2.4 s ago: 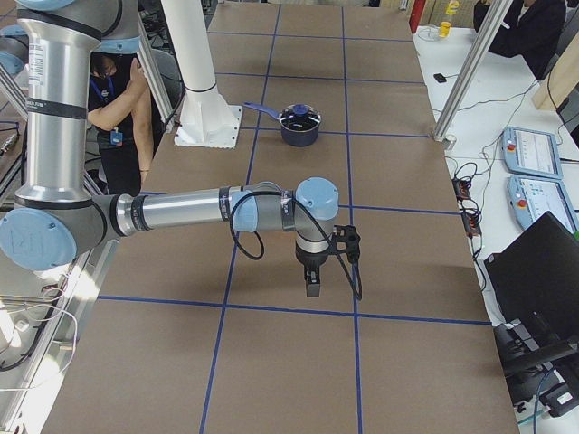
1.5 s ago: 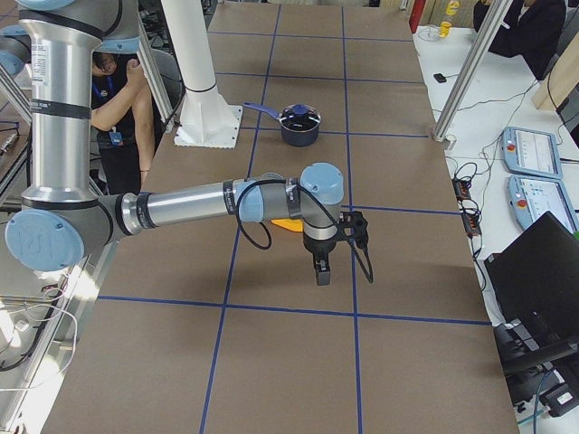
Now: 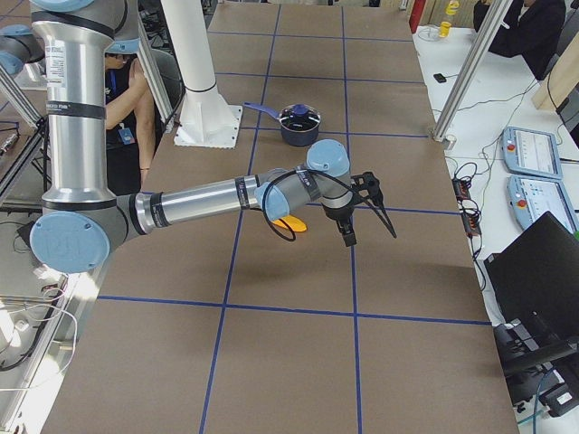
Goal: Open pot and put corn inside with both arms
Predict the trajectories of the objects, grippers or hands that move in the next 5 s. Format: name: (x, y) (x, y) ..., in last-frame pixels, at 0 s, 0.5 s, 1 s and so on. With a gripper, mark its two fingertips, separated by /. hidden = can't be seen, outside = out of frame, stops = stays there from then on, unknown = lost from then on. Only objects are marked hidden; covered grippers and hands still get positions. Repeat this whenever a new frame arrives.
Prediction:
glass lid with blue knob: (299, 116) (299, 116) (299, 116) (299, 116) (299, 116) (299, 116) (299, 116) (300, 116) (306, 107) (312, 96) (312, 65)
robot's left gripper: (335, 16)/(331, 21) (323, 54)/(322, 62) (310, 85)/(309, 97) (305, 101)/(303, 114) (299, 105)/(297, 118) (299, 105)/(297, 118) (300, 105)/(298, 118) (301, 108)/(300, 117) (304, 104)/(303, 113) (314, 85)/(311, 93) (316, 56)/(310, 63)

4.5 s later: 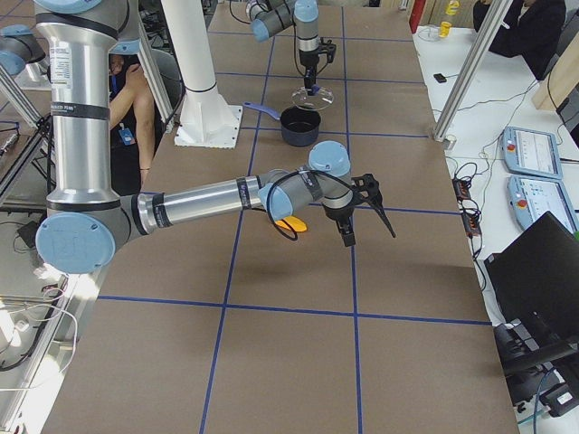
glass lid with blue knob: (312, 98) (312, 66) (306, 56) (300, 52) (300, 56) stops
robot's left gripper: (314, 86)/(311, 94) (316, 57)/(310, 64) (308, 44)/(301, 50) (306, 47)/(298, 52) (304, 51)/(297, 56) (307, 47)/(298, 53) (323, 16)/(316, 23) outside outside stops
robot's right gripper: (339, 216)/(349, 242) (339, 216)/(348, 242) (339, 217)/(348, 243) (339, 219)/(348, 245) (339, 219)/(348, 245) (339, 219)/(348, 245) (340, 213)/(348, 239) (332, 195)/(336, 220) (310, 194)/(308, 216) (298, 207)/(295, 226) (296, 218)/(293, 233)

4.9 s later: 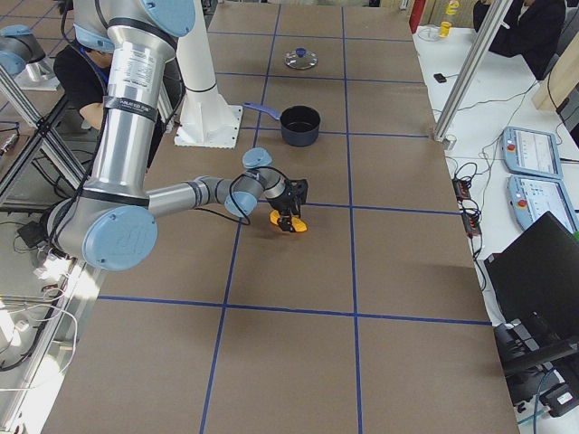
yellow corn cob: (289, 222) (298, 194) (306, 167) (304, 145) (303, 124) stops
robot's right gripper: (296, 216)/(294, 232) (296, 213)/(295, 222) (315, 162)/(314, 171) (324, 114)/(323, 122) (316, 108)/(315, 120) (330, 105)/(329, 122) (362, 139)/(366, 156) (370, 198)/(380, 219) (326, 255)/(332, 282) (309, 276)/(309, 307) (312, 280)/(312, 311)

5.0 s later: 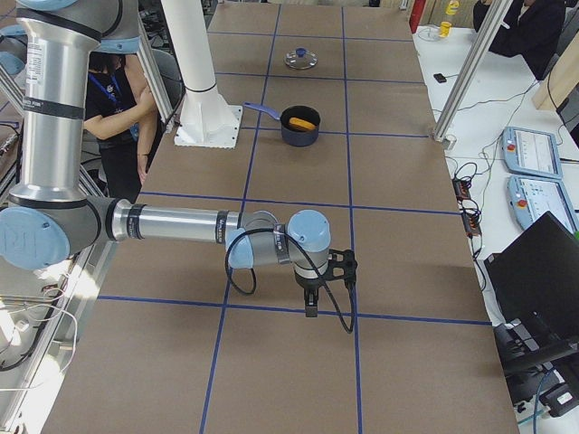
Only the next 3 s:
robot's right gripper: (312, 279)/(312, 311) (309, 284)/(310, 315) (306, 289)/(306, 320) (307, 288)/(307, 318) (309, 283)/(310, 313) (310, 279)/(312, 310) (311, 278)/(313, 308)

